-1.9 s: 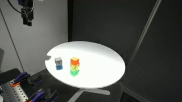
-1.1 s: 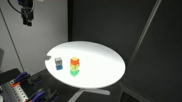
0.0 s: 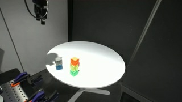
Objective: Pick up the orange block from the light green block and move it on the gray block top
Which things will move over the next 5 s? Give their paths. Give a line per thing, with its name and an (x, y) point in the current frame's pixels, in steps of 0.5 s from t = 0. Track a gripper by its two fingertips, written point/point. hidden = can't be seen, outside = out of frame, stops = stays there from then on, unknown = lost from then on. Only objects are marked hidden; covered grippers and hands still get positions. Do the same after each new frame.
gripper: (42, 25)/(38, 21) (53, 26)/(49, 22) (60, 28)/(54, 24) (66, 32)/(60, 28) (70, 41)/(64, 37) (77, 47)/(70, 44) (78, 47)/(73, 43) (79, 47)/(73, 43) (79, 47)/(73, 43) (79, 49)/(73, 45) (78, 53)/(72, 49)

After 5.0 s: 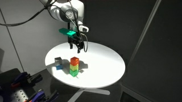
orange block: (75, 61) (75, 61) (75, 61) (75, 61) (75, 61) (75, 61) (75, 61) (74, 60) (73, 57) (68, 54) (64, 54)
gripper: (78, 53)/(72, 49) (79, 56)/(72, 52) (78, 58)/(72, 54) (78, 60)/(71, 56) (78, 62)/(71, 57) (78, 63)/(72, 59) (76, 64)/(72, 62) (75, 62)/(72, 60) (74, 59)/(71, 57) (70, 57)/(66, 55) (65, 56)/(62, 54)

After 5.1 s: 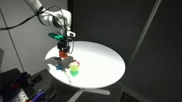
orange block: (63, 54) (61, 55) (59, 55) (59, 56) stops
gripper: (64, 56)/(61, 54) (62, 57)/(59, 55) (60, 57)/(57, 56) (60, 58)/(57, 57) (60, 59)/(56, 57) (61, 58)/(55, 55) (60, 56)/(54, 53) (60, 51)/(54, 48) (63, 44)/(57, 41) (61, 39)/(55, 35) (53, 33)/(47, 29)

